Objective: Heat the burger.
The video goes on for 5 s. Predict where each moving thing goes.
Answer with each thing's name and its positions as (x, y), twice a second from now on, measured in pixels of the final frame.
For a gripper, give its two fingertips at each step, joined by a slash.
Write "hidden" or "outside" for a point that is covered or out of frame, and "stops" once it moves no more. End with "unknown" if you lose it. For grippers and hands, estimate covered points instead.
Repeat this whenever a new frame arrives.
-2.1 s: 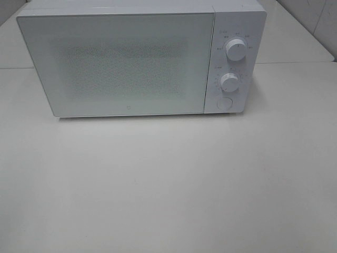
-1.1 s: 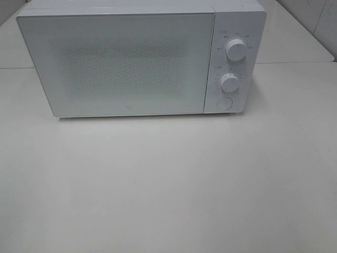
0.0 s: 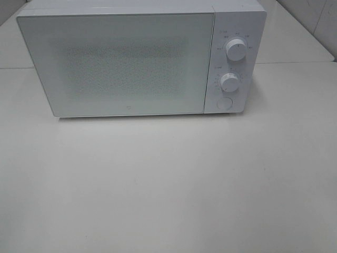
black robot gripper: outside outside (336, 73)/(329, 59) (307, 52)/(306, 34) (274, 64)/(290, 43) (255, 106)/(266, 84) (242, 138)/(244, 112) (241, 125)/(243, 109) (239, 89)/(242, 90) (237, 95)/(239, 99) (230, 115)/(231, 119)

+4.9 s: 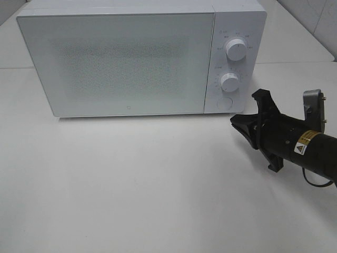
white microwave door: (122, 65) (122, 65) (122, 65) (122, 65) (121, 65) (120, 68) (112, 84) (92, 106) (59, 127) (42, 132) (42, 132)
black robot gripper: (231, 119)/(232, 123) (225, 102)/(227, 105) (220, 97)/(222, 101) (218, 100)/(220, 103) (217, 102)/(218, 106) (215, 104)/(217, 107) (216, 103)/(217, 106) (217, 102)/(218, 106) (216, 104)/(217, 106) (209, 103)/(211, 104) (202, 102)/(204, 99)

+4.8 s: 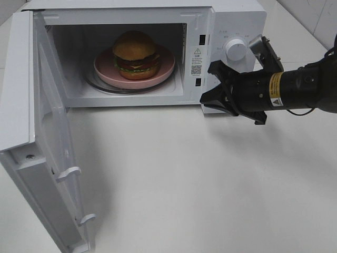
black robot gripper: (201, 100)/(203, 99) (204, 105)/(206, 100) (199, 102)/(200, 96) (194, 99)/(195, 93) (189, 95)/(189, 89) (193, 78)/(193, 72) (211, 69)/(210, 63) (234, 65)/(233, 59) (254, 70)/(253, 64) (255, 85)/(254, 79) (229, 104)/(227, 98)

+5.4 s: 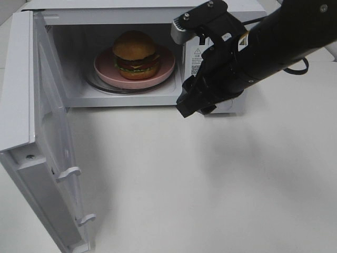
black robot gripper: (182, 113)/(178, 106) (156, 110)/(152, 105) (136, 109)/(132, 104) (124, 109)/(120, 104) (123, 103)/(120, 94) (125, 99)/(123, 80) (122, 99)/(120, 69) (118, 99)/(116, 69) (127, 102)/(125, 71) (134, 102)/(131, 71) (136, 103)/(134, 71)

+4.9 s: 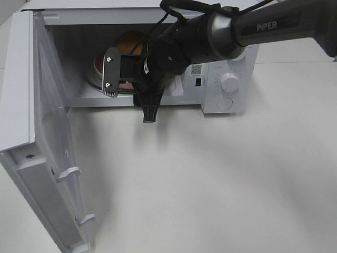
pink plate: (134, 67) (134, 67) (134, 67) (134, 67) (134, 67) (134, 67) (134, 67) (134, 67) (137, 68) (140, 68) (140, 71)
black robot gripper: (135, 103)/(133, 71) (137, 103)/(135, 71) (139, 101)/(136, 70) (140, 96)/(137, 66) (140, 95)/(137, 66) (140, 93)/(137, 65) (139, 93)/(136, 66) (138, 92)/(135, 73) (137, 87)/(135, 78) (137, 86)/(136, 80) (139, 86)/(138, 81)

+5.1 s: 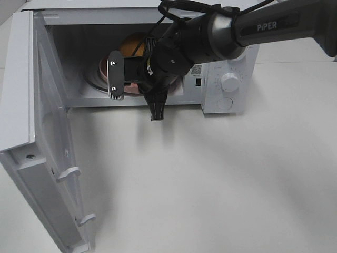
pink plate: (140, 71) (140, 75) (138, 84) (153, 99) (168, 115) (191, 130) (216, 145) (257, 155) (305, 160) (316, 157) (318, 152)
burger: (141, 57) (140, 60) (139, 69) (153, 87) (167, 104) (191, 118) (217, 131) (258, 141) (309, 146) (320, 144) (322, 138)
black robot gripper: (140, 86)/(138, 81) (140, 90)/(138, 85) (149, 99)/(148, 93) (172, 113)/(171, 108) (196, 128)/(195, 123) (219, 143)/(218, 138) (243, 158)/(242, 153) (272, 171)/(272, 165) (302, 174)/(304, 168) (303, 167)/(305, 162) (302, 161)/(304, 155)

